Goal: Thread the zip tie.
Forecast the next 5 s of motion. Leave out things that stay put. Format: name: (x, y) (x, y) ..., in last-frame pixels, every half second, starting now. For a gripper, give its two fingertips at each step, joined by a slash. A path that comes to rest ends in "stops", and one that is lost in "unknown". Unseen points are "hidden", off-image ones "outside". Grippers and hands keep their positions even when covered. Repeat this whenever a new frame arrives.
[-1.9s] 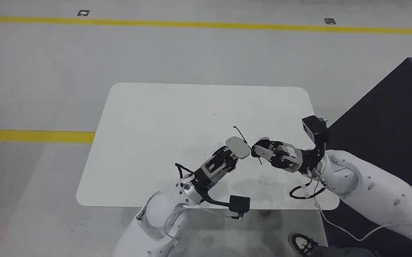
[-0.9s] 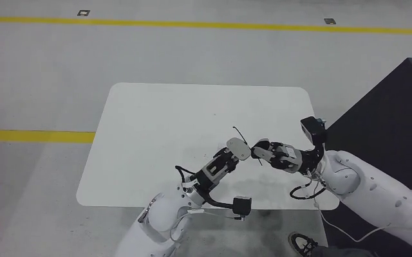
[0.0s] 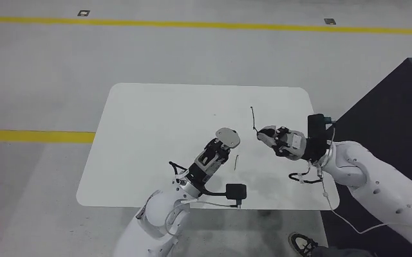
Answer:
black zip tie: (253, 118) (259, 113) (259, 109) (263, 114) (268, 116) stops
black zip tie: (263, 136) (268, 132) (269, 127) (277, 128) (281, 129) stops
robot's left gripper: (236, 131)/(237, 132) (231, 127)/(239, 138) (227, 127)/(238, 142) (227, 127)/(238, 142) (227, 127)/(238, 142) (234, 133)/(244, 151) (236, 131)/(248, 154) (209, 116)/(247, 151) (208, 116)/(248, 148) (218, 127)/(255, 159) (229, 131)/(264, 162)
robot's right gripper: (256, 134)/(256, 133) (260, 129)/(260, 129) (261, 124)/(261, 124) (268, 127)/(269, 127) (274, 127)/(274, 127) stops

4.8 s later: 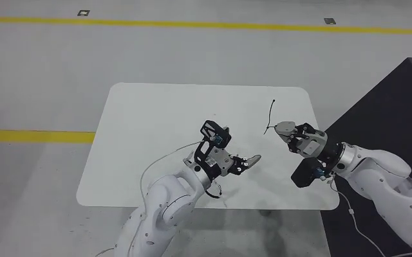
black zip tie: (270, 116) (270, 116) (270, 116) (270, 116) (270, 116) (270, 116) (267, 121) (264, 126) (264, 131) (264, 137) (261, 138)
robot's left gripper: (227, 130)/(263, 160) (233, 130)/(269, 161) (252, 128)/(272, 143) (258, 125)/(276, 139) (261, 125)/(275, 136) (266, 129)/(271, 132) (268, 132)/(269, 132) (269, 138)/(269, 139) (266, 145)/(266, 145) (259, 147)/(259, 147) (254, 146)/(255, 147)

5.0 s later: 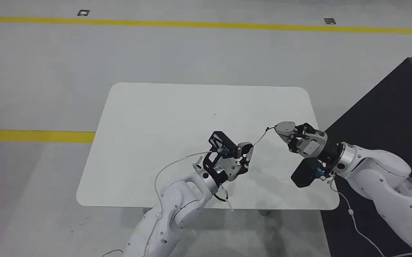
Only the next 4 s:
black zip tie: (261, 138) (263, 137) (268, 135) (270, 135) (270, 135) (250, 136) (227, 147) (225, 162) (225, 162)
black zip tie: (281, 130) (282, 130) (282, 130) (282, 130) (282, 130) (261, 128) (234, 141) (229, 153) (229, 153)
robot's left gripper: (254, 146)/(255, 147) (252, 144)/(252, 144) (237, 134)/(264, 157) (210, 115)/(248, 141) (182, 112)/(223, 136) stops
robot's right gripper: (274, 127)/(274, 127) (274, 127)/(274, 127) (274, 127)/(274, 127) (274, 127)/(274, 127) (274, 127)/(274, 127) (253, 127)/(253, 127) (228, 141)/(228, 141) (224, 156)/(223, 142) (243, 116)/(266, 79)

